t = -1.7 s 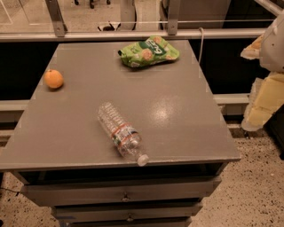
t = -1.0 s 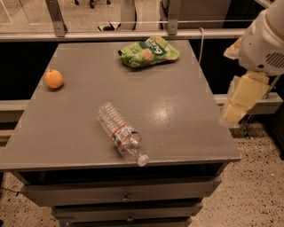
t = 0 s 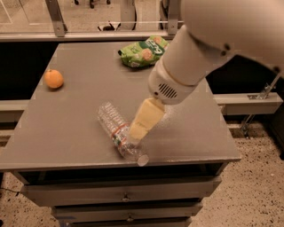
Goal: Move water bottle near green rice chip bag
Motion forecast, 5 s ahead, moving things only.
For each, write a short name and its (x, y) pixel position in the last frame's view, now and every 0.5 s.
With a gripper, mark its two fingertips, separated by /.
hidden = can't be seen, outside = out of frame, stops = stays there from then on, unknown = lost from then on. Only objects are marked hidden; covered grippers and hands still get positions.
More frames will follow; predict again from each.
clear plastic water bottle: (122, 133) (122, 133) (122, 133) (122, 131) (124, 124) (142, 114) (148, 111) (153, 106) (168, 92) (170, 77) (164, 71)
robot gripper with yellow fingers: (132, 140)/(153, 80) (117, 147)/(143, 93) (102, 153)/(132, 106) (111, 145)/(126, 124) (118, 137)/(129, 119) (139, 127)/(148, 109) (147, 123)/(154, 105) (153, 119)/(159, 100) (168, 105)/(173, 85) (171, 89)/(174, 70) (166, 82)/(168, 64)

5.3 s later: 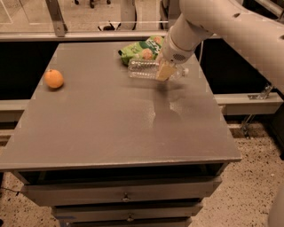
clear plastic water bottle: (157, 70) (157, 70) (158, 71) (156, 77) (157, 82) (156, 81) (156, 78) (155, 75) (154, 72) stops
robot gripper with yellow fingers: (161, 80)/(162, 63) (160, 80)/(161, 63) (161, 82)/(162, 64) (163, 91)/(165, 49) (167, 92)/(169, 48) (171, 90)/(175, 45) (171, 89)/(182, 41) (170, 84)/(185, 36) (169, 80)/(189, 32) (169, 77)/(192, 29) (171, 78)/(195, 30)

